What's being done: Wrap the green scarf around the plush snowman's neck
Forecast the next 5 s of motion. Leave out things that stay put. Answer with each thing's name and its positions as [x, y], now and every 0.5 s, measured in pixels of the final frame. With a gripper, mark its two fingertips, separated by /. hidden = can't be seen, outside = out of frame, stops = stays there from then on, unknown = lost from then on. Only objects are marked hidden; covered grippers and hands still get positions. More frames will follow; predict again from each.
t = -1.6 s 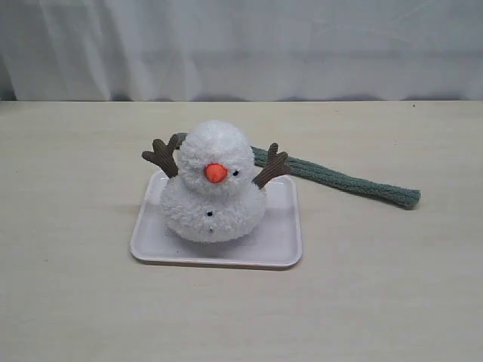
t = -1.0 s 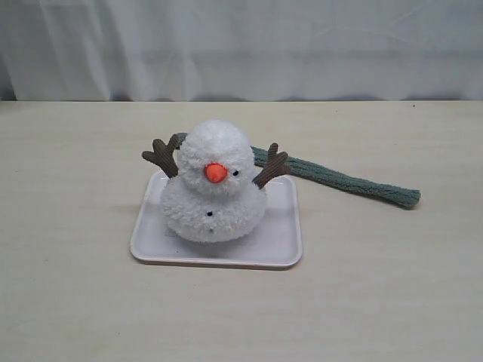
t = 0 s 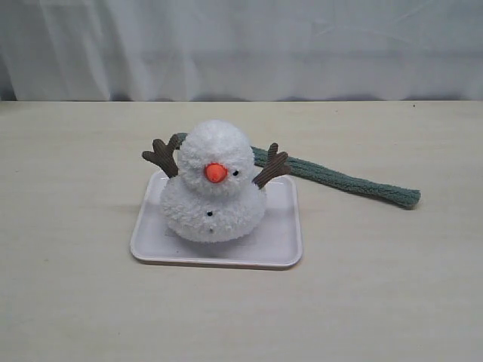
green scarf: [299, 169] [299, 169] [299, 169] [299, 169] [299, 169] [299, 168] [300, 166] [305, 159] [291, 121] [260, 81] [176, 102]
robot's right gripper: outside [460, 46]/outside [382, 139]/[427, 129] [348, 157]/[384, 141] [304, 172]/[331, 147] [293, 174]/[321, 150] [300, 169]/[311, 161] [310, 148]/[312, 147] [330, 51]/[332, 49] outside [119, 18]/[121, 15]

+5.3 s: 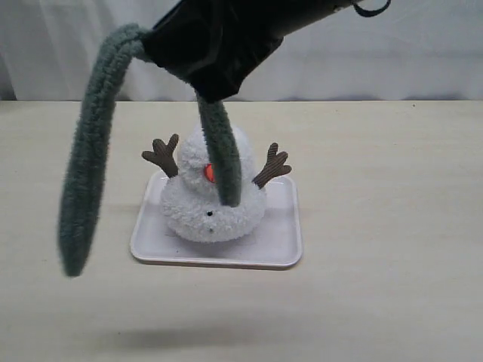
green scarf: [143, 136] [192, 131] [196, 137] [200, 133] [207, 152] [214, 170] [212, 176] [214, 177] stops
robot's right gripper: [151, 52]/[154, 49] [186, 72]/[189, 70] [191, 72]/[193, 70] [199, 65]/[201, 63] [229, 117]/[231, 115] [239, 124]/[241, 121] [228, 133]/[250, 115] [225, 106]/[257, 89] [197, 100]/[228, 87] [146, 218]/[177, 197] [151, 201]/[181, 182]

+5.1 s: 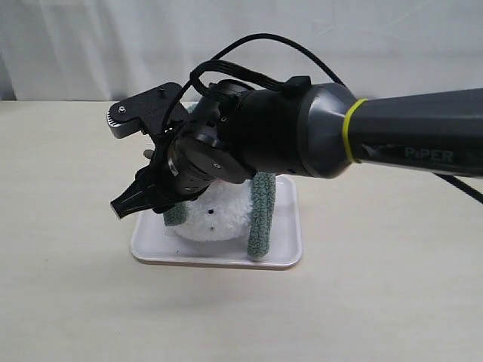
green scarf: [217, 175] [217, 175] [220, 176] [224, 180] [225, 187] [228, 189] [229, 189] [229, 189] [229, 189] [230, 194] [230, 203]
robot's right gripper: [153, 196]/[183, 179] [155, 210]/[181, 194] [184, 204]/[187, 202] [212, 213]/[214, 211] [218, 236]/[221, 233] [216, 253]/[230, 234] [209, 235]/[237, 205] [200, 108]/[203, 106] [191, 112]/[193, 110] [198, 134]/[200, 132] [197, 147]/[200, 146]

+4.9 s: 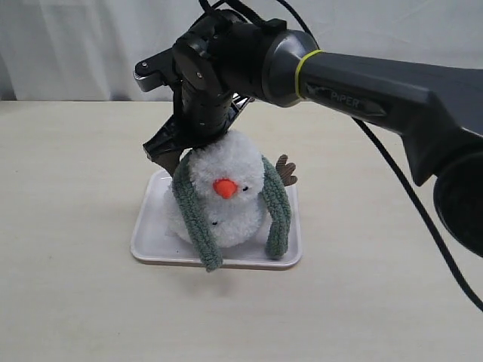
green scarf: [230, 204] [230, 201] [229, 201] [229, 201] [229, 200] [230, 198] [235, 198] [240, 206] stops
robot's right gripper: [197, 147]/[200, 146] [181, 127]/[205, 115] [151, 164]/[184, 147] [164, 220]/[193, 192] [173, 234]/[200, 208] [195, 218]/[197, 215] [226, 208]/[228, 206] [228, 230]/[230, 227] [229, 243]/[231, 240] [218, 248]/[244, 211] [259, 197]/[294, 160]

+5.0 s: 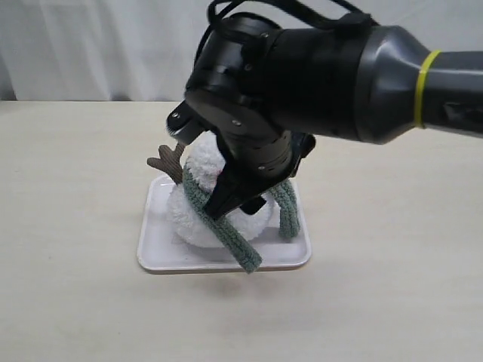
green scarf: [240, 209] [240, 209] [239, 209] [237, 208] [236, 207] [231, 210] [221, 219] [209, 227] [210, 228] [207, 228] [203, 227]
white plush snowman: [222, 189] [222, 189] [221, 188] [218, 187] [217, 187] [215, 190] [212, 195] [207, 200] stops
white rectangular tray: [223, 222] [223, 222] [222, 222] [219, 221] [218, 221] [218, 222] [217, 226] [212, 235] stops
robot's right gripper: [253, 201]/[287, 164] [313, 220]/[346, 196] [276, 214]/[303, 189] [265, 205]/[285, 187] [275, 196]/[278, 194] [258, 196]/[261, 195] [250, 215]/[253, 214] [229, 239]/[232, 238] [216, 266]/[249, 255] [231, 280]/[243, 276] [195, 265]/[197, 264]

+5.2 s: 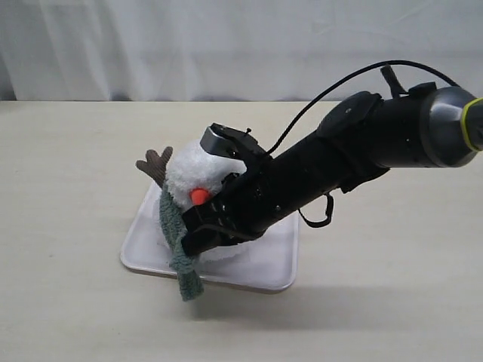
green scarf: [202, 227] [199, 225] [193, 225] [190, 223] [189, 222] [189, 222] [189, 222] [190, 222] [220, 243] [265, 193] [263, 195]
white plush snowman: [206, 200] [205, 198] [197, 197] [195, 195] [195, 195] [195, 195] [196, 195] [197, 195] [210, 217] [261, 167] [260, 168]
white rectangular tray: [212, 235] [212, 235] [206, 233] [201, 234] [199, 235] [199, 235] [200, 235] [200, 235] [212, 252] [263, 203] [262, 202]
robot's right gripper: [186, 252]/[189, 251] [175, 252]/[178, 251] [159, 269]/[190, 263] [193, 316]/[225, 305] [245, 259]/[281, 244] [291, 241]/[325, 234] [262, 243]/[294, 241] [274, 241]/[289, 240] [288, 228]/[293, 228] [336, 197]/[340, 198] [329, 195]/[346, 199]

